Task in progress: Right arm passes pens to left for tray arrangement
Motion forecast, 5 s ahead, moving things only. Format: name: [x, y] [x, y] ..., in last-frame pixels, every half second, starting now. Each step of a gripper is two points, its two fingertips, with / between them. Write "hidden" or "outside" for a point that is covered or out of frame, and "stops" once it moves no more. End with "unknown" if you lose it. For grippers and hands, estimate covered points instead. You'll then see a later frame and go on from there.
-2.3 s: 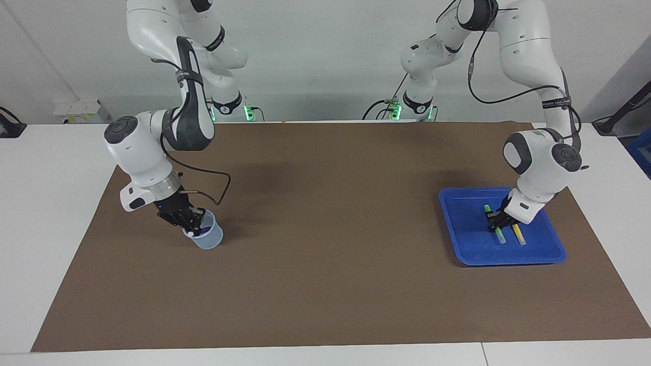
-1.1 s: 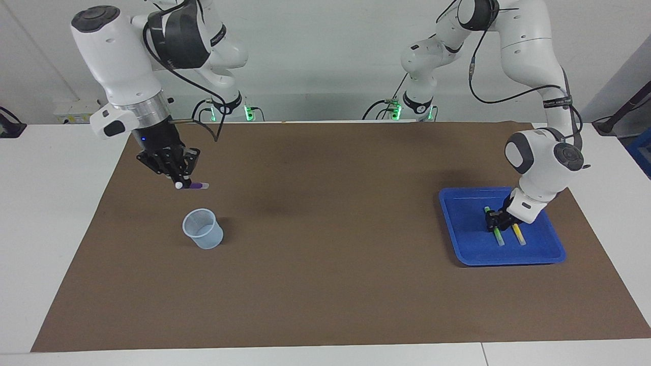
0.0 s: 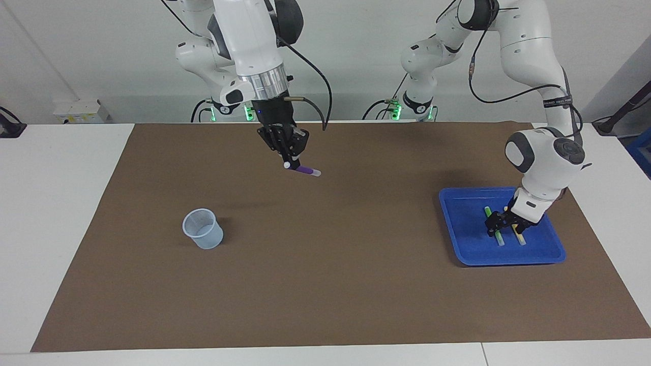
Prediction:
purple pen: [303, 170] [328, 166] [347, 166] [373, 175] [380, 177] [386, 180] stops
robot's left gripper: [492, 235]/[518, 232] [491, 232]/[518, 229] [492, 228]/[519, 225] [466, 214]/[484, 202] [450, 209]/[456, 189] [431, 203]/[429, 176] [416, 197]/[411, 168] [400, 197]/[393, 168] [395, 197]/[389, 173] [390, 190]/[388, 184] [390, 190]/[388, 184]
robot's right gripper: [291, 166]/[296, 167] [314, 162]/[319, 163] [333, 160]/[337, 162] [359, 170]/[361, 172] [364, 172]/[367, 174] [370, 176]/[373, 178] stops

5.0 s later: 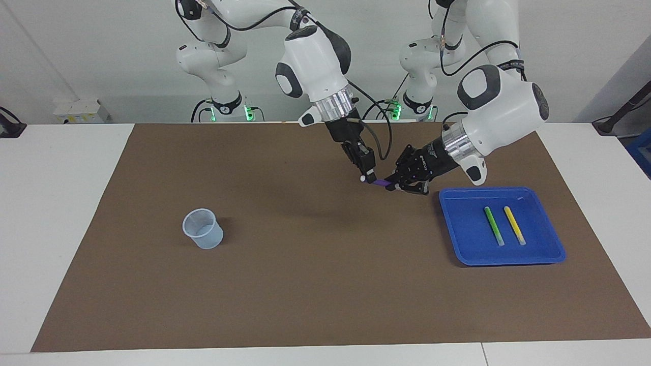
purple pen: [384, 183] [389, 186] [405, 187] [418, 185] [438, 194] [460, 206] [474, 217] [476, 220] [473, 221] stops
robot's left gripper: [390, 190]/[388, 184] [395, 192]/[395, 188] [410, 194]/[412, 191] [420, 192]/[423, 189] [442, 198]/[446, 197] [468, 210]/[473, 210] [478, 223]/[483, 223] [476, 227]/[481, 228] [471, 226]/[476, 226] [463, 224]/[487, 224] [476, 225]/[504, 225]
robot's right gripper: [370, 180]/[373, 182] [363, 172]/[378, 182] [332, 178]/[352, 190] [265, 166]/[291, 178] [187, 175]/[217, 182] [125, 154]/[161, 160] [112, 133]/[149, 139] [123, 126]/[161, 130] [143, 121]/[180, 123] [151, 129]/[189, 129] [149, 135]/[185, 135]

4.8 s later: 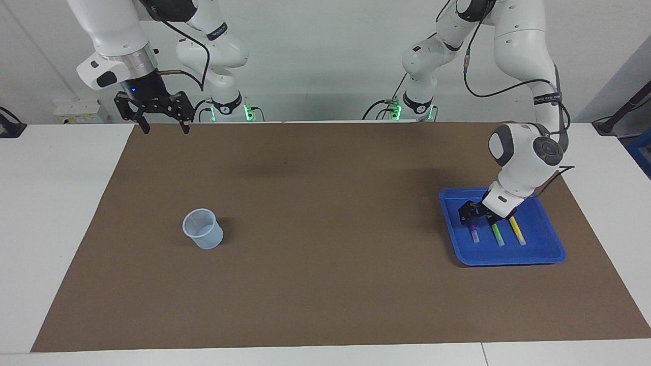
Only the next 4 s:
robot's left gripper: [464, 223]/[490, 224] [492, 226]/[522, 226] [523, 196]/[559, 194] [507, 157]/[541, 151] [508, 155]/[541, 148] [508, 154]/[541, 147] [509, 150]/[543, 143] [504, 149]/[538, 142] unknown
robot's right gripper: [149, 131]/[186, 131] [151, 137]/[187, 137] [139, 141]/[175, 142] [139, 141]/[176, 142] [141, 142]/[178, 143] [146, 143]/[184, 142] [145, 148]/[183, 147] [146, 149]/[183, 148] unknown

